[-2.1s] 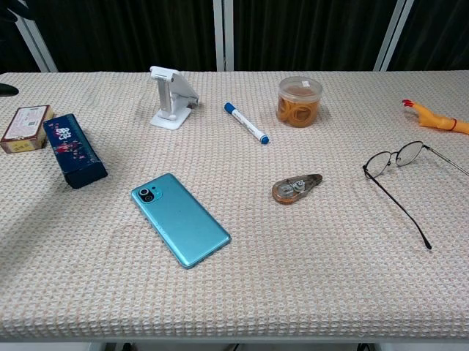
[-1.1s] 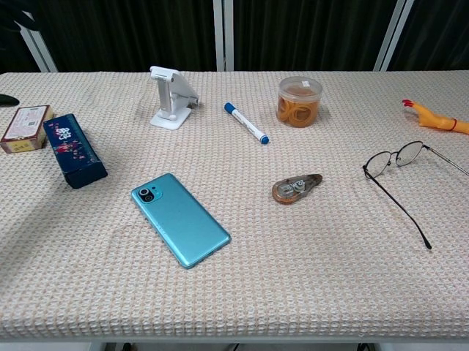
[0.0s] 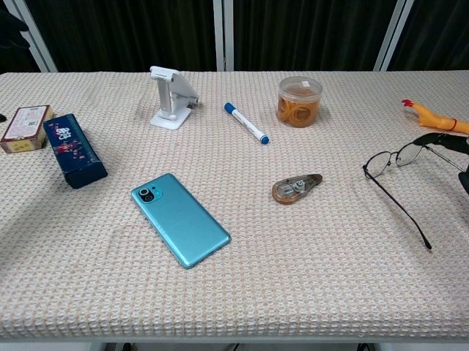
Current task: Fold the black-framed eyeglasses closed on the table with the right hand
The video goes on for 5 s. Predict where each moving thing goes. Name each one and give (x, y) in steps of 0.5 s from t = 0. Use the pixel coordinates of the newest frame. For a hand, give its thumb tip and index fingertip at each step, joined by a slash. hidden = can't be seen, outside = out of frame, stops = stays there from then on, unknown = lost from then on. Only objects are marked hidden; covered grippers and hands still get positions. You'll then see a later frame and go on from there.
black-framed eyeglasses: (412, 178) (412, 178) (410, 174) (403, 157) (397, 144) (395, 139) (395, 137) (391, 138) (383, 141) (377, 145) (375, 149)
left robot hand: (6, 119)/(28, 29) (5, 121)/(27, 31) (4, 122)/(26, 34) (3, 124)/(25, 36) outside outside outside (4, 135)/(0, 55) (4, 135)/(0, 55) outside outside
right robot hand: (460, 175)/(413, 143) (444, 184)/(401, 154) (429, 179)/(389, 152) (421, 170)/(382, 144) (431, 158)/(389, 130) (466, 160)/(416, 124) outside outside (438, 137)/(399, 110) (417, 153)/(378, 127) (404, 162)/(367, 137)

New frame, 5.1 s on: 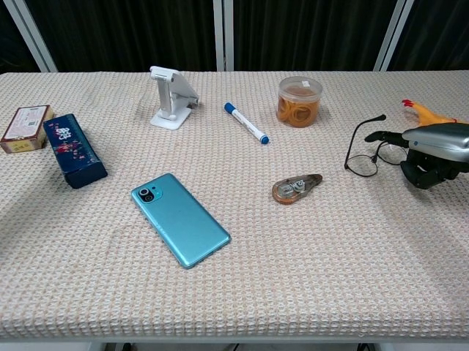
right robot hand: (402, 164)/(365, 139) (395, 166)/(358, 142) (411, 145)/(372, 116) (422, 138)/(373, 102) (383, 163)/(331, 129) (374, 154)/(329, 123) (395, 150)/(354, 120) (406, 159)/(368, 131) (410, 168)/(372, 139) (415, 172)/(376, 141) (414, 177)/(374, 146)

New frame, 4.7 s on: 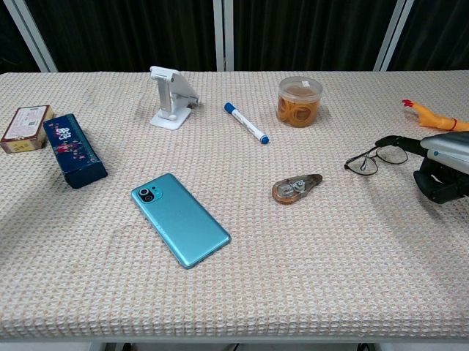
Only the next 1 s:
right robot hand: (415, 173)/(375, 143) (413, 180)/(373, 149) (420, 163)/(379, 129)

